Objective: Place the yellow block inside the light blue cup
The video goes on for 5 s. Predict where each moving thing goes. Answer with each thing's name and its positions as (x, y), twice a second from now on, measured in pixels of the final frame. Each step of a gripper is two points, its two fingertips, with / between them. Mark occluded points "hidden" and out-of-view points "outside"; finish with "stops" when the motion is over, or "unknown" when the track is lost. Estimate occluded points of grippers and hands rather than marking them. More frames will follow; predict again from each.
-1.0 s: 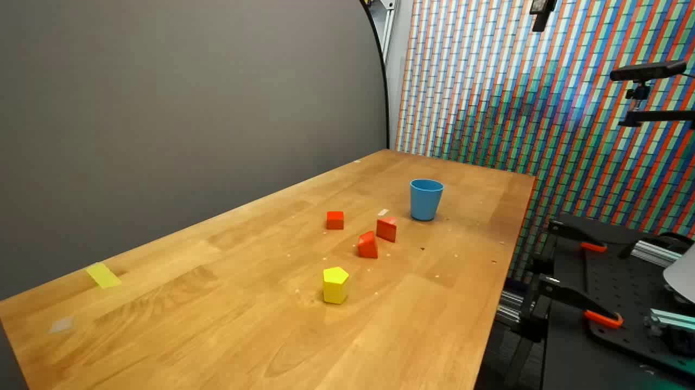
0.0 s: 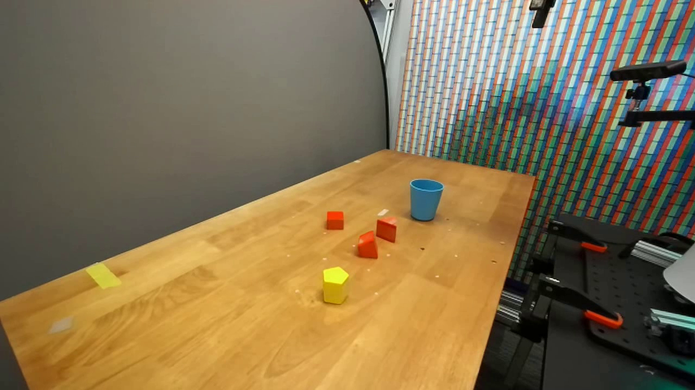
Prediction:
gripper: (538, 28)/(536, 13) (498, 55)/(503, 42) (448, 126)/(464, 123) (388, 183)/(410, 187) (376, 210)/(404, 212) (361, 213)/(387, 218) (292, 238)/(312, 259) (284, 277)/(298, 309) (301, 273)/(304, 306) (325, 279)/(321, 315) (336, 281)/(332, 310)

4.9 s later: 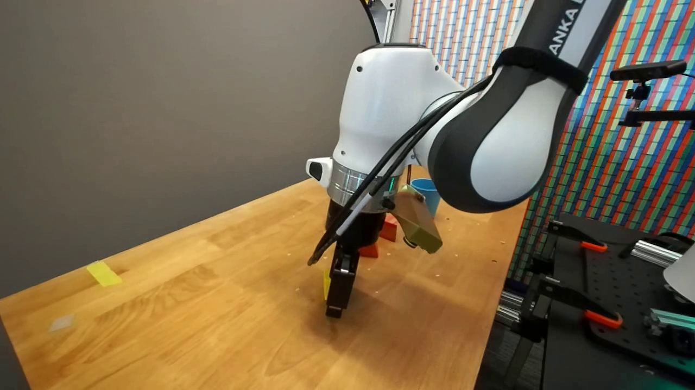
yellow pentagonal block: (336, 285) (338, 271) (342, 217) (372, 177) (406, 164) (424, 166) hidden hidden hidden hidden hidden
gripper: (338, 281)/(333, 315) (334, 277)/(332, 297) (339, 215)/(331, 230) (371, 173)/(358, 182) (410, 167)/(395, 171) (428, 169)/(413, 171) (439, 164)/(409, 165) (414, 167)/(383, 170) (383, 163)/(353, 168) (376, 143)/(351, 141) (414, 124)/(402, 110)

